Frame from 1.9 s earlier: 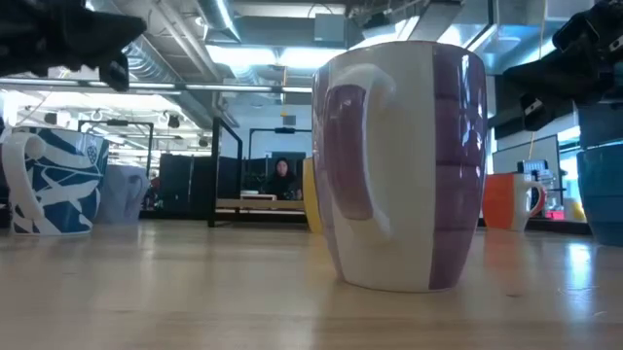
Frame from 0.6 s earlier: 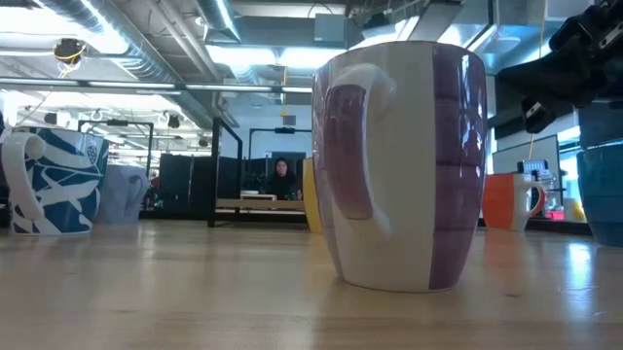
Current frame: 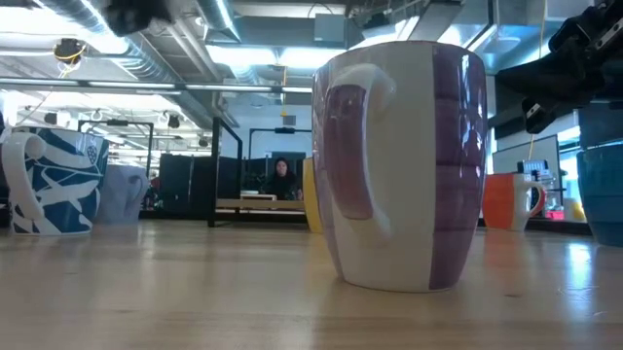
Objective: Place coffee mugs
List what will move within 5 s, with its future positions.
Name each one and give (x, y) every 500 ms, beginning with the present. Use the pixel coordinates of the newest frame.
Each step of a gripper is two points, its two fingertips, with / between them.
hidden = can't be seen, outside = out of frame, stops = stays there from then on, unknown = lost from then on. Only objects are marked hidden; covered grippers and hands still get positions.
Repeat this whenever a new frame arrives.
blue and white patterned mug: (56, 181) (56, 181) (56, 181) (70, 174) (113, 155) (160, 142) (242, 171) (264, 185) stops
robot's left gripper: (167, 26)/(167, 26) (110, 88)/(115, 78) (87, 128)/(95, 122) (88, 156)/(96, 156) (87, 176)/(88, 175) (181, 121)/(182, 121) (268, 161)/(271, 161) (287, 173)/(295, 171) (288, 86)/(296, 76) (302, 107)/(300, 98) (294, 141)/(289, 137)

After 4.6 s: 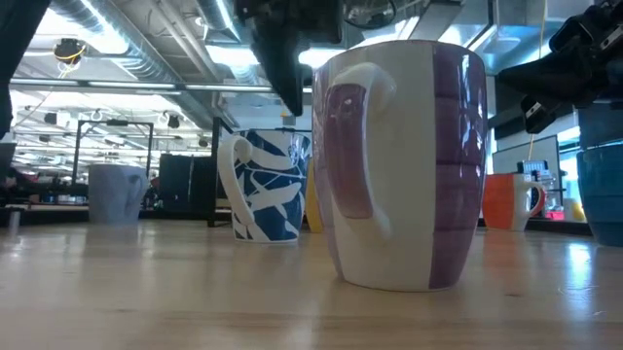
blue and white patterned mug: (267, 186) (267, 185) (267, 183) (262, 154) (290, 61) (285, 92) (278, 141) (270, 166) (265, 172) stops
robot's left gripper: (298, 115)/(294, 107) (292, 150)/(287, 147) (289, 180)/(284, 179) (277, 169)/(277, 168) (305, 64)/(305, 63) (282, 100)/(283, 99) (275, 151)/(276, 151) (270, 170)/(270, 170) (264, 172)/(264, 172) (263, 172)/(264, 172) (263, 149)/(264, 150)

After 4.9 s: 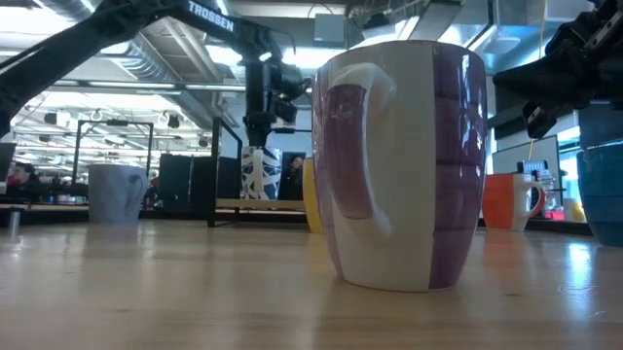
yellow and white mug: (331, 195) (331, 195) (331, 195) (331, 195) (331, 195) (331, 195) (331, 195) (331, 195) (331, 195) (332, 194) (330, 153)
robot's left gripper: (261, 159)/(262, 159) (287, 106)/(290, 104) (330, 40)/(332, 30) outside (346, 18)/(343, 3) (333, 83)/(341, 73) (318, 114)/(333, 104) (307, 160)/(323, 155) (312, 179)/(328, 176) (321, 182)/(326, 181) (327, 166)/(328, 165)
robot's right gripper: (496, 80)/(496, 81) (497, 80)/(497, 80) (490, 76)/(490, 76) (486, 70)/(486, 70) (469, 66)/(469, 66) (466, 79)/(466, 79) (468, 77)/(468, 77) (468, 77)/(468, 77) (468, 78)/(468, 78) (468, 78)/(468, 78) (470, 85)/(470, 85)

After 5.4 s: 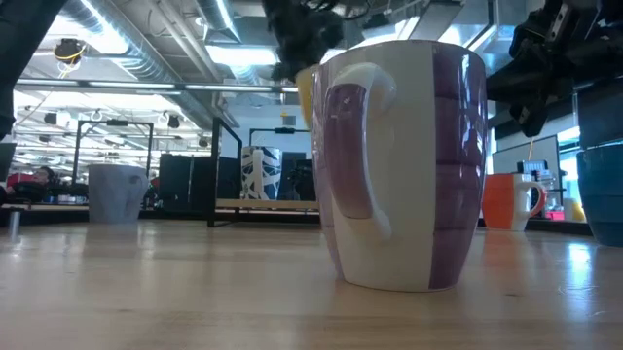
yellow and white mug: (326, 100) (272, 136) (260, 158) (259, 157) (255, 165) (252, 168) stops
robot's left gripper: (320, 104)/(321, 103) (270, 128)/(270, 128) (265, 143)/(265, 143) (261, 146)/(261, 146) (256, 153)/(257, 153) (255, 154)/(255, 154) (253, 154)/(254, 154) (252, 153)/(254, 154) (268, 130)/(270, 131) (318, 73)/(322, 70) (344, 51)/(347, 46)
robot's right gripper: (472, 91)/(472, 92) (474, 99)/(474, 99) (477, 105)/(477, 105) (477, 108)/(477, 108) (477, 108)/(477, 108) (477, 109)/(477, 109) (477, 109)/(477, 109) (478, 108)/(478, 109) (478, 108)/(478, 109) (478, 108)/(478, 109) (478, 86)/(478, 86)

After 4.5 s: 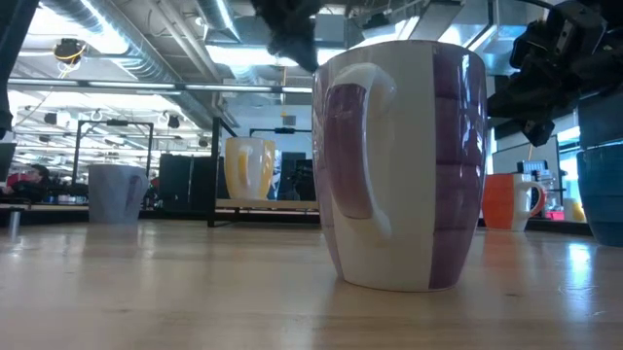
teal mug with white stripe: (619, 195) (619, 195) (619, 195) (619, 195) (619, 195) (619, 195) (611, 194) (535, 180) hidden hidden hidden
robot's left gripper: (318, 73)/(322, 70) (344, 51)/(347, 46) (298, 35)/(300, 28) (234, 32)/(233, 23) (227, 46)/(225, 37) (227, 46)/(225, 38) (229, 49)/(227, 41) (230, 49)/(228, 42) (232, 46)/(231, 38) stops
robot's right gripper: (478, 108)/(478, 109) (478, 86)/(478, 86) (456, 83)/(456, 83) (540, 63)/(540, 63) outside (618, 162)/outside outside (519, 161)/(519, 161) (412, 178)/(412, 178) (404, 186)/(410, 188) (395, 118)/(402, 126)

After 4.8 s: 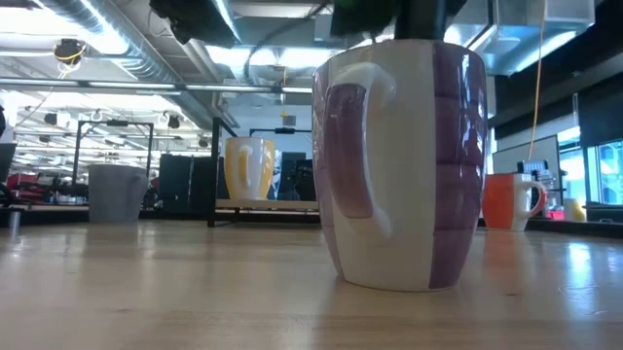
teal mug with white stripe: hidden hidden hidden hidden hidden hidden hidden (344, 100) (334, 123) hidden (316, 135)
robot's left gripper: (234, 45)/(233, 38) (233, 46)/(232, 39) (233, 46)/(232, 39) (233, 46)/(232, 39) (233, 46)/(233, 39) (234, 46)/(233, 39) (228, 30)/(227, 21) (217, 2)/outside (216, 4)/outside (218, 7)/outside (216, 10)/outside
robot's right gripper: (396, 165)/(406, 170) (413, 94)/(411, 99) (445, 77)/(436, 84) (458, 124)/(445, 129) (460, 157)/(443, 158) (453, 178)/(447, 178) (404, 115)/(404, 115) (352, 79)/(352, 79) (331, 125)/(331, 125) (338, 145)/(338, 145) (329, 117)/(329, 117)

